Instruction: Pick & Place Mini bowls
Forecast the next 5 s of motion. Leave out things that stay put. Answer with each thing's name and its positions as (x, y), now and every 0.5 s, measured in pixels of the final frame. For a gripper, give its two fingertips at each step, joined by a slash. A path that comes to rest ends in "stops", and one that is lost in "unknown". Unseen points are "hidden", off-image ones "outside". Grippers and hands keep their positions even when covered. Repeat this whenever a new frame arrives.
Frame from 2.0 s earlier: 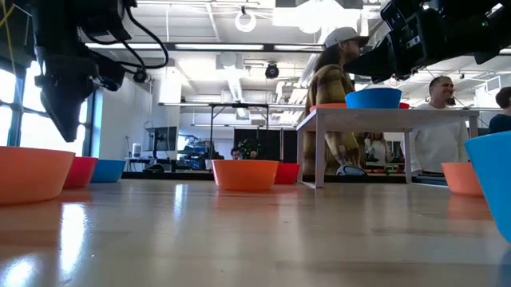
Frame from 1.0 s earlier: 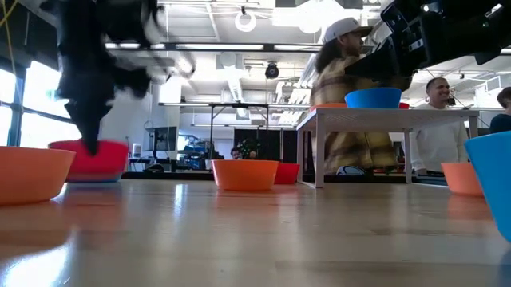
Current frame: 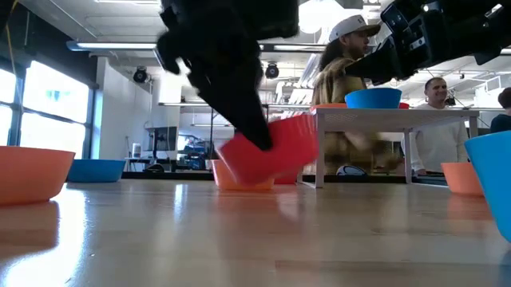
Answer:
red mini bowl: (269, 149) (271, 168) (267, 179) (267, 179) (267, 179) (267, 179) (273, 178) (286, 159) (301, 73) (349, 39) (367, 63)
robot's left gripper: (263, 158)/(263, 158) (268, 168)/(268, 169) (266, 98)/(264, 96) (230, 60)/(230, 60) (191, 76)/(191, 76) (185, 89)/(185, 89) (184, 92)/(184, 92) (184, 94)/(184, 94) stops
robot's right gripper: (343, 71)/(343, 71) (344, 72)/(344, 72) (341, 75)/(341, 75) (340, 76)/(340, 76) (339, 71)/(339, 71) (312, 94)/(305, 100) (312, 178)/(301, 174) (306, 177)/(305, 177) (305, 37)/(305, 37) (347, 31)/(347, 31) (375, 75)/(375, 75)

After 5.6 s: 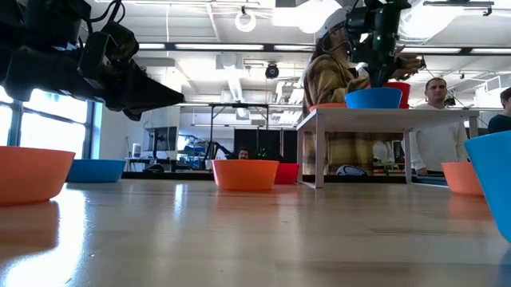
red mini bowl: (389, 92) (387, 98) (387, 102) (386, 105) stops
orange mini bowl: (482, 179) (482, 179) (482, 179) (482, 179) (482, 179) (482, 179) (482, 179) (482, 179) (482, 179) (462, 179) (437, 179)
robot's right gripper: (375, 97)/(375, 97) (371, 102)/(371, 102) (369, 106)/(371, 106) (370, 99)/(373, 100) (365, 82)/(365, 82) (365, 53)/(365, 53) (373, 43)/(373, 43) (440, 93)/(446, 95) (459, 144)/(468, 141) (449, 185)/(452, 185) (390, 173)/(391, 174)

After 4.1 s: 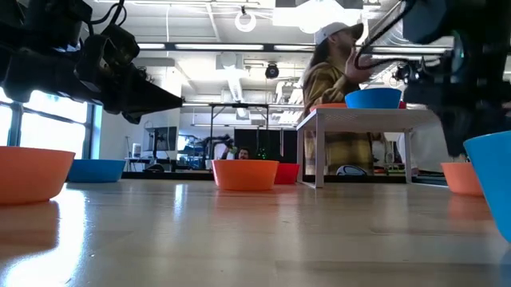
orange mini bowl: (482, 179) (457, 179) (431, 179) (411, 179) (411, 179) (404, 166) (368, 106) (336, 57) (326, 70) (329, 97) (333, 101)
robot's right gripper: (457, 159)/(467, 157) (431, 175)/(432, 175) (390, 179)/(392, 180) (408, 140)/(416, 146) (411, 156)/(418, 157) (398, 178)/(401, 179) (384, 150)/(384, 150) (330, 44)/(330, 44) (339, 76)/(339, 76) (344, 99)/(344, 99) (350, 101)/(350, 101)

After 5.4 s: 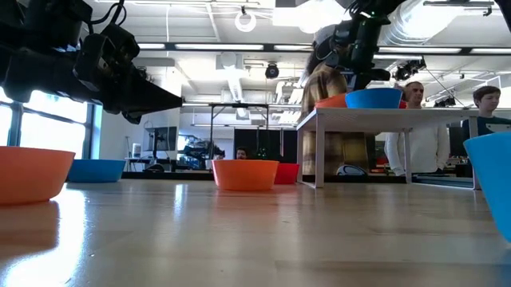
blue mini bowl: hidden hidden hidden hidden hidden hidden hidden hidden (2, 169) (4, 173) (21, 165)
robot's left gripper: (181, 103)/(181, 103) (181, 103)/(181, 103) (181, 103)/(181, 103) (180, 106)/(180, 106) (203, 97)/(203, 97) (104, 89)/(103, 88) outside outside outside (6, 160)/outside outside
robot's right gripper: (350, 101)/(351, 101) (348, 100)/(348, 100) (344, 109)/(344, 109) (328, 76)/(328, 76) (316, 46)/(316, 46) (328, 50)/(328, 50) stops

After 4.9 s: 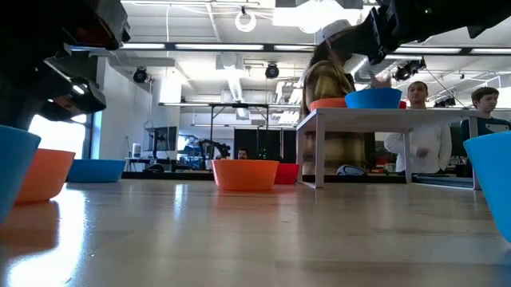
blue mini bowl: (2, 172) (96, 134) (225, 122) (242, 136) (246, 151) (254, 142) (260, 133) (281, 134) (305, 92) (334, 50) (369, 62)
robot's left gripper: outside (138, 142)/(138, 142) (235, 122)/(235, 122) (226, 146)/(226, 146) (234, 159)/(234, 159) (240, 154)/(240, 154) (246, 149)/(248, 147) (244, 101)/(246, 94) (227, 74)/(227, 74) (223, 78)/(223, 78) (223, 78)/(223, 78)
robot's right gripper: (329, 46)/(329, 46) (330, 49)/(330, 49) (351, 68)/(351, 68) (335, 59)/(324, 61) (312, 119)/(296, 113) (306, 147)/(290, 139) (301, 143)/(300, 143) (310, 150)/(310, 150) (324, 81)/(324, 81) (345, 35)/(345, 35) (372, 65)/(372, 65)

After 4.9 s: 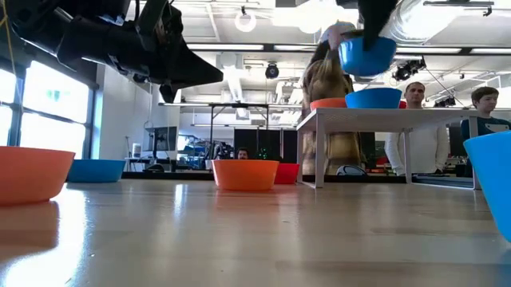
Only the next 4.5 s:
blue mini bowl: (367, 56) (374, 84) (373, 86) (373, 94) stops
orange mini bowl: (245, 175) (245, 175) (245, 175) (245, 175) (245, 175) (245, 175) (245, 175) (245, 175) (259, 175) (277, 175)
robot's left gripper: (223, 78)/(223, 78) (223, 78)/(223, 78) (223, 78)/(223, 77) (223, 77)/(223, 77) (223, 77)/(223, 77) (221, 82)/(221, 82) (212, 110)/(212, 110) (212, 142)/(217, 140) (216, 170)/(224, 165) (245, 155)/(254, 146)
robot's right gripper: (366, 53)/(366, 53) (372, 85)/(372, 85) (368, 84)/(368, 85) (368, 84)/(368, 85) (365, 68)/(365, 69) (353, 52)/(353, 53) (353, 57)/(352, 57) (360, 72)/(359, 74) stops

